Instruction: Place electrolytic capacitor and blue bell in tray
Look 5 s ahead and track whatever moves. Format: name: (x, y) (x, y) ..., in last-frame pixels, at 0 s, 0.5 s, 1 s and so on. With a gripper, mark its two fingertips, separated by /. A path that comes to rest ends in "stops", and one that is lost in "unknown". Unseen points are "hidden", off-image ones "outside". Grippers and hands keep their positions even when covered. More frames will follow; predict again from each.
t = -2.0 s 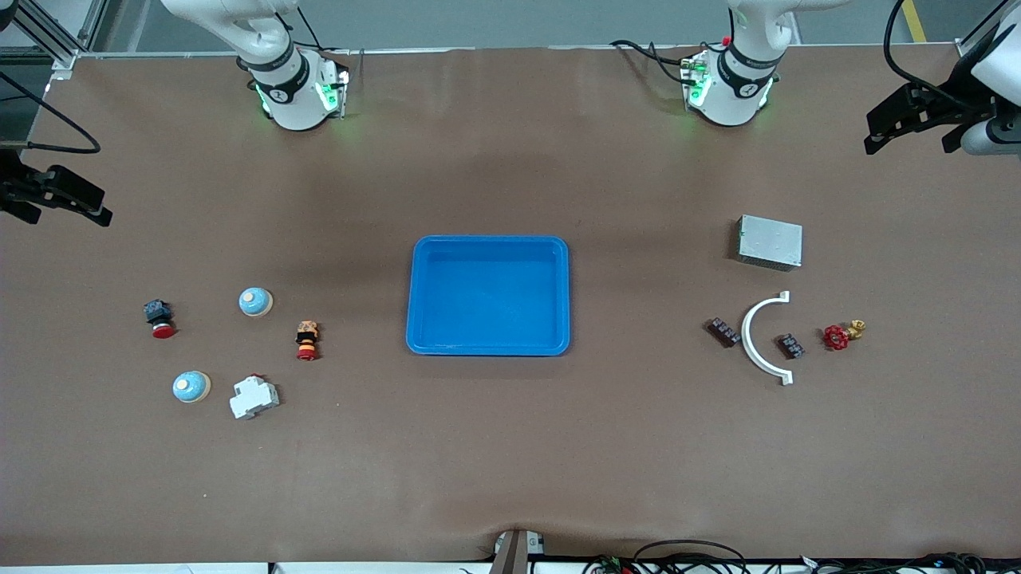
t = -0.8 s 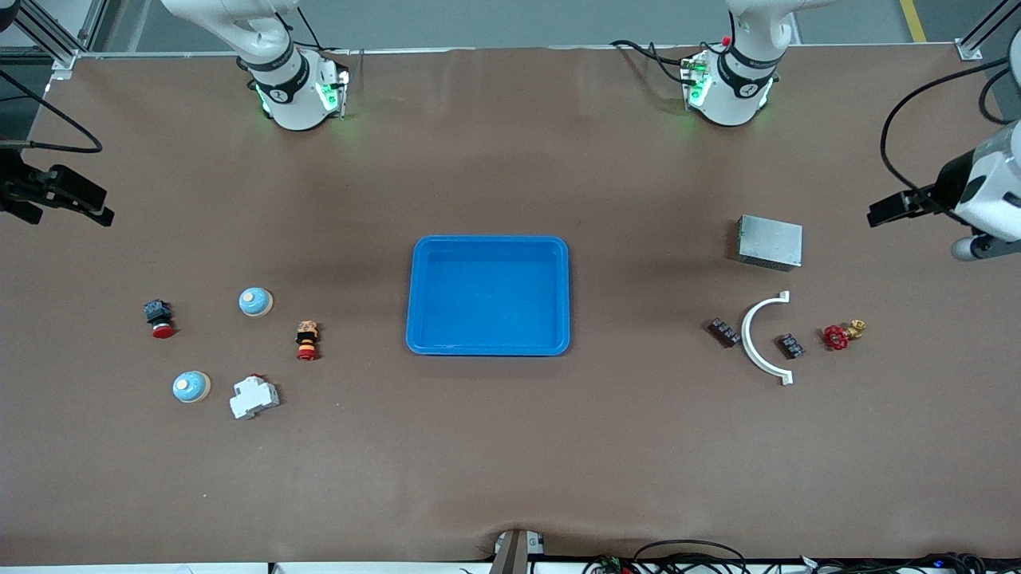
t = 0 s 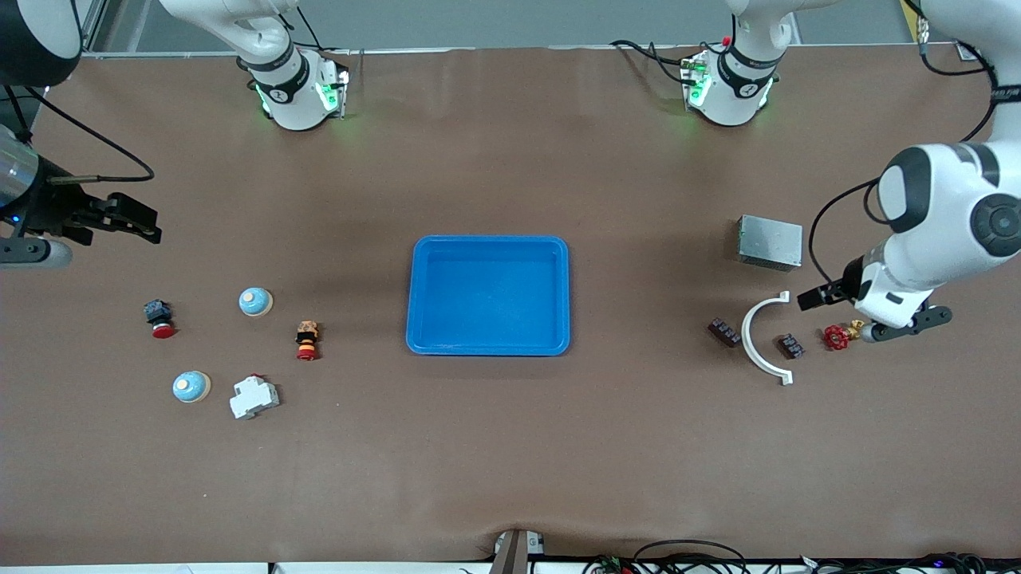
blue bell: (255, 301) (255, 301) (255, 301) (255, 301) (255, 301) (255, 301) (255, 301) (255, 301) (262, 297) (275, 288) (295, 279)
black electrolytic capacitor: (790, 346) (790, 346) (790, 346) (785, 341) (780, 335) (771, 329) (693, 317) (638, 305) (615, 302) (607, 303) (599, 305)
robot's left gripper: (804, 306)/(848, 292) (779, 333)/(815, 320) (773, 348)/(803, 335) (781, 349)/(794, 343) (794, 350)/(807, 344) (764, 329)/(778, 323) (686, 317)/(698, 308) (625, 306)/(637, 295) (613, 304)/(624, 293) (600, 303)/(611, 293) (601, 306)/(612, 295)
robot's right gripper: (94, 239)/(157, 237) (135, 256)/(194, 253) (179, 297)/(231, 293) (193, 312)/(241, 307) (207, 313)/(251, 308) (215, 300)/(257, 296) (229, 302)/(269, 297) (232, 303)/(271, 297) (240, 303)/(267, 299) (245, 299)/(271, 294) (278, 278)/(304, 276)

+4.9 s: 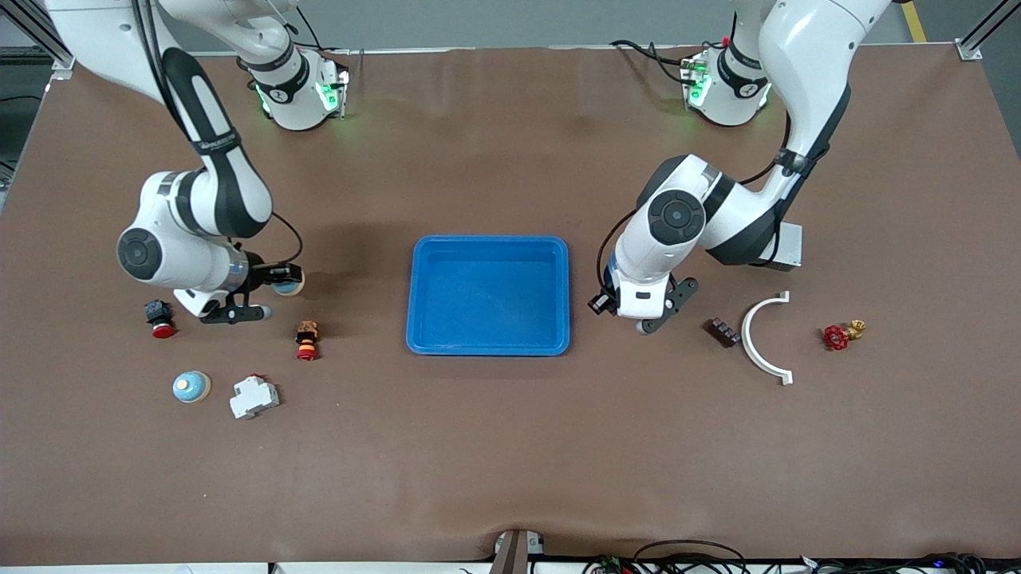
blue bell: (287, 281) (353, 265) (413, 255) (424, 261) (434, 267) (444, 273) stops
black electrolytic capacitor: (600, 305) (597, 306) (595, 307) (573, 297) (551, 286) (531, 276) stops
robot's left gripper: (601, 306)/(612, 295) (598, 308)/(609, 297) (595, 310)/(606, 299) (551, 298)/(562, 287) (520, 280)/(534, 266) (560, 296)/(589, 264) (638, 312)/(670, 279) (696, 327)/(728, 294) (722, 339)/(752, 306) (729, 344)/(758, 311) (724, 351)/(752, 318)
robot's right gripper: (273, 280)/(299, 277) (343, 259)/(368, 263) (402, 248)/(427, 256) (424, 260)/(448, 269) (428, 261)/(453, 270) (431, 264)/(455, 273) (432, 264)/(456, 273) (426, 257)/(462, 270) (405, 245)/(445, 258) (353, 263)/(397, 266) (284, 287)/(331, 281)

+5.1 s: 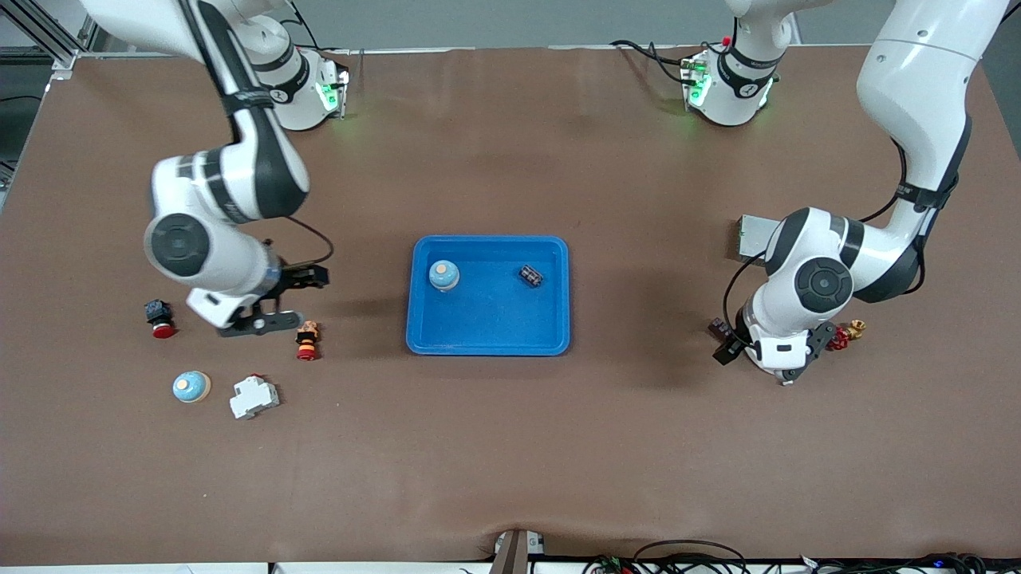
blue bell: (191, 386) (191, 386) (191, 386) (191, 386) (191, 386) (191, 386) (191, 386) (191, 386) (192, 385) (198, 380) (223, 364)
black electrolytic capacitor: (723, 332) (723, 332) (722, 332) (706, 335) (668, 333) (586, 320) (543, 312) stops
robot's left gripper: (722, 353)/(749, 321) (714, 348)/(736, 323) (718, 342)/(726, 333) (702, 344)/(711, 334) (666, 342)/(673, 331) (587, 330)/(592, 318) (538, 321)/(544, 308) (534, 317)/(540, 306) (536, 320)/(542, 308) (530, 336)/(547, 301) (574, 356)/(604, 321)
robot's right gripper: (268, 291)/(316, 284) (176, 321)/(226, 302) (137, 360)/(181, 329) (133, 398)/(171, 361) (144, 408)/(178, 370) (163, 405)/(194, 369) (168, 403)/(198, 367) (177, 400)/(206, 365) (176, 398)/(205, 364) (187, 389)/(206, 365) (196, 370)/(214, 346)

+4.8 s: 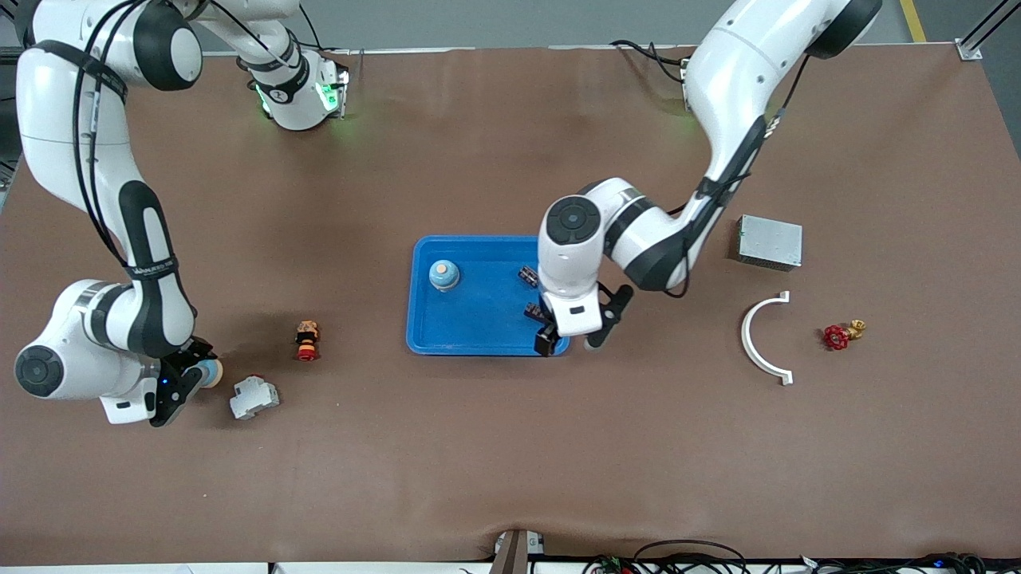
blue bell: (204, 373) (253, 350) (301, 327) (349, 304) (387, 300) (425, 296) (435, 302) (436, 311) stops
robot's left gripper: (550, 351)/(574, 315) (619, 346)/(659, 315) (721, 315)/(777, 294) (757, 285)/(814, 266) (827, 243)/(891, 229) (858, 223)/(927, 217) (867, 192)/(939, 187) (864, 187)/(936, 182) (861, 188)/(933, 184) stops
robot's right gripper: (194, 380)/(213, 356) (208, 350)/(231, 330) (287, 313)/(316, 302) (337, 298)/(368, 293) (395, 294)/(426, 293) (422, 282)/(452, 282) (424, 300)/(453, 302) (426, 308)/(454, 310) (427, 311)/(455, 313) (421, 302)/(461, 304) (407, 273)/(450, 273)

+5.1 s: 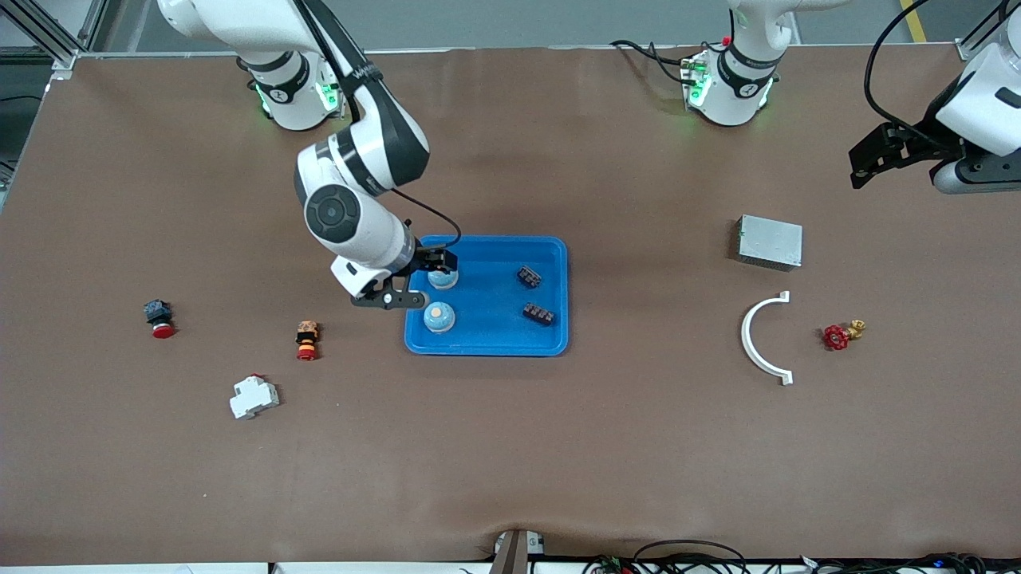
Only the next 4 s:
robot's right gripper: (403, 267)/(447, 267) (318, 242)/(366, 240) (191, 231)/(242, 231) (112, 237)/(162, 244) (108, 250)/(158, 257) (92, 218)/(145, 224) (74, 207)/(130, 213) (64, 201)/(123, 208) unknown

